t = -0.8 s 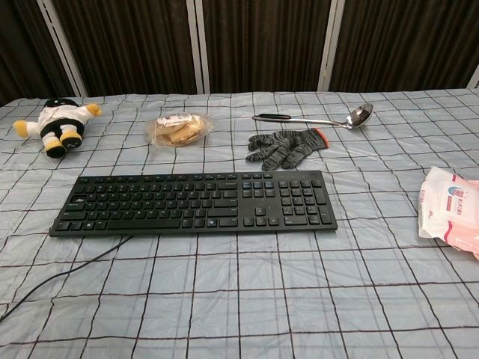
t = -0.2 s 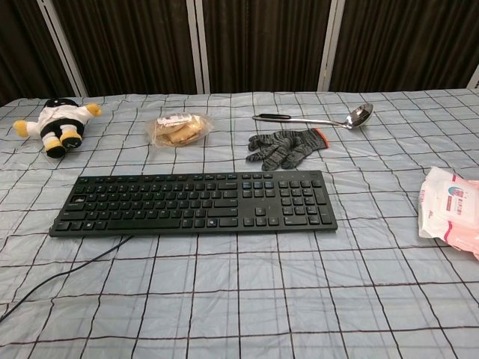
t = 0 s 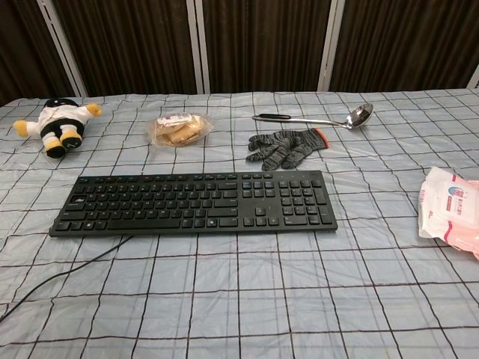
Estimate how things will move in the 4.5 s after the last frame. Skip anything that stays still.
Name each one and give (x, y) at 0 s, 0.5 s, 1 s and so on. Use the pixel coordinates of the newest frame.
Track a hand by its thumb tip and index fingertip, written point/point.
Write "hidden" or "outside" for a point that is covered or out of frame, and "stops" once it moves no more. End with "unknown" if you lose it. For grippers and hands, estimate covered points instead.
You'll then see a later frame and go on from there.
five-fingered robot hand: outside outside (0, 168)/(33, 117) (66, 174)/(102, 149) (117, 183)/(152, 175) (131, 193)/(164, 184) (136, 200)/(170, 189) (134, 203)/(170, 190) (131, 183)/(167, 170) (59, 171)/(100, 113)

